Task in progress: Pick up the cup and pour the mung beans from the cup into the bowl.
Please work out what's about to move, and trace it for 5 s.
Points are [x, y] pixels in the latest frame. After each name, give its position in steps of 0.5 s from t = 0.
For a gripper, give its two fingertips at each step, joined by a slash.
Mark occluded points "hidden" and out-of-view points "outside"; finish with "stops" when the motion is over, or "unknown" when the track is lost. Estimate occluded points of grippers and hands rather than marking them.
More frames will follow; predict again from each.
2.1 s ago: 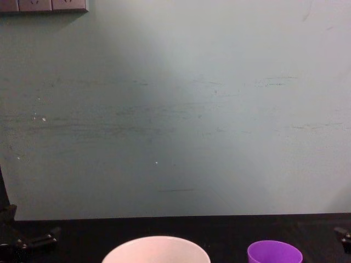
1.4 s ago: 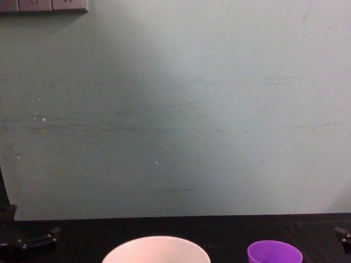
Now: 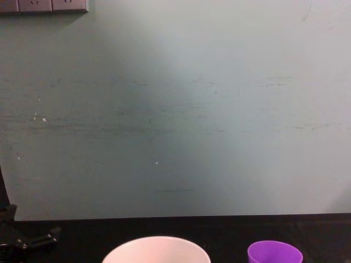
purple plastic cup: [275, 256] [275, 256] [275, 256] [275, 256] [274, 256] [273, 252] [274, 232] [276, 216] stops
robot's right gripper: outside outside outside/[311, 261] outside/[289, 254] outside/[281, 254] [245, 262]/[274, 245] [248, 206]/[277, 194] stops

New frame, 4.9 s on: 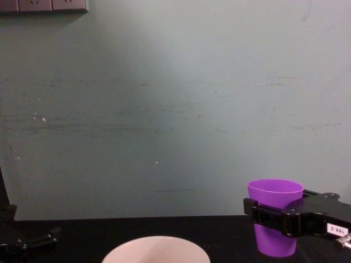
purple plastic cup: [276, 216] [276, 216] [276, 216] [276, 216] [276, 216] [276, 216] [274, 215] [267, 211] [248, 204] [220, 206] [199, 209]
robot's right gripper: [248, 203]/[277, 192] [248, 203]/[277, 192] [248, 203]/[277, 192] [248, 203]/[277, 192] [248, 203]/[277, 192] [248, 203]/[277, 192] [248, 203]/[277, 192] [243, 204]/[271, 188] [222, 210]/[246, 178] [197, 221]/[213, 181] [182, 230]/[187, 186]

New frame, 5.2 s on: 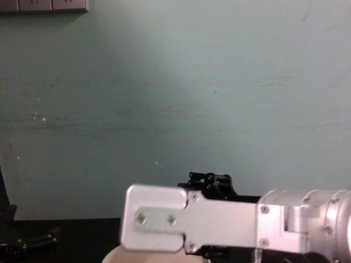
purple plastic cup: [192, 208] [186, 212] [184, 216] [183, 216] [183, 217] [183, 217] [183, 218] [182, 219] [181, 218] [180, 217] [179, 213]
mung beans: hidden hidden [172, 235] [171, 236] [172, 237] [171, 239] [170, 240] [169, 241] [168, 242] [166, 243] hidden
robot's right gripper: [179, 234]/[181, 190] [175, 237]/[170, 194] [175, 239]/[164, 198] [176, 240]/[164, 199] [176, 241]/[164, 200] [176, 241]/[164, 201] [174, 243]/[162, 202] [174, 243]/[161, 202] [175, 243]/[160, 204] [173, 240]/[155, 202] [172, 237]/[149, 204]

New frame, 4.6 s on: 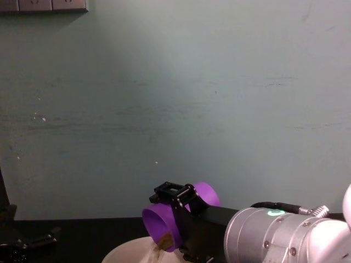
purple plastic cup: [179, 217] [180, 212] [180, 208] [220, 187] [253, 183] [257, 228] [259, 239] [261, 247] [261, 250] [262, 253] [262, 253]
robot's right gripper: [172, 240]/[154, 202] [173, 236]/[148, 203] [176, 231]/[152, 198] [197, 191]/[209, 149] [226, 180]/[255, 160] [231, 223]/[259, 208] [231, 242]/[259, 228] [235, 250]/[263, 235] [234, 254]/[265, 237] [228, 249]/[266, 227] [237, 207]/[277, 188]

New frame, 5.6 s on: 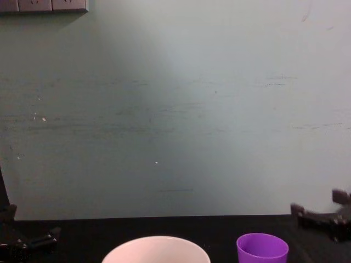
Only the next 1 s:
robot's right gripper: [294, 210]/[333, 195] [306, 227]/[347, 212] [305, 226]/[346, 211]

